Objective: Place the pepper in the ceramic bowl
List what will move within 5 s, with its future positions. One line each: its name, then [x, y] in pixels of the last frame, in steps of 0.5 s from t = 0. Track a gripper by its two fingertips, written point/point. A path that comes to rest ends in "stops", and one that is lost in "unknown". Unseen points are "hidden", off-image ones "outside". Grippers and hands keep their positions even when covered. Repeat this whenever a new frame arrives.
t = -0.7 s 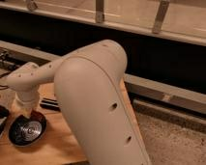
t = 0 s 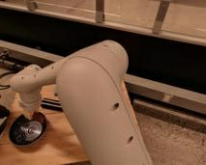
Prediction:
dark red pepper: [34, 114] [39, 117] [48, 120] [63, 122] [66, 123] [66, 123] [65, 123] stops
robot's right gripper: [27, 122]/[36, 112] [25, 124]/[37, 112] [25, 126]/[39, 111] [22, 128]/[41, 109] [21, 129]/[41, 108] [25, 129]/[46, 107] [37, 129]/[59, 111] [41, 132]/[61, 115] [39, 130]/[60, 114] [46, 133]/[66, 118] [50, 137]/[68, 122]

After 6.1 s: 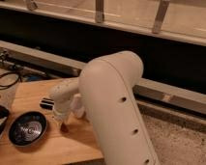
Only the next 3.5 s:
dark red pepper: [63, 124] [60, 120] [56, 119] [51, 120] [37, 116] [32, 115] [34, 119] [33, 128]
robot's right gripper: [58, 129]/[62, 126] [55, 124]/[60, 121] [52, 124]/[57, 120] [49, 125]/[53, 122] [35, 122]/[39, 118] [31, 124]/[42, 113] [24, 128]/[43, 109] [23, 129]/[42, 110]

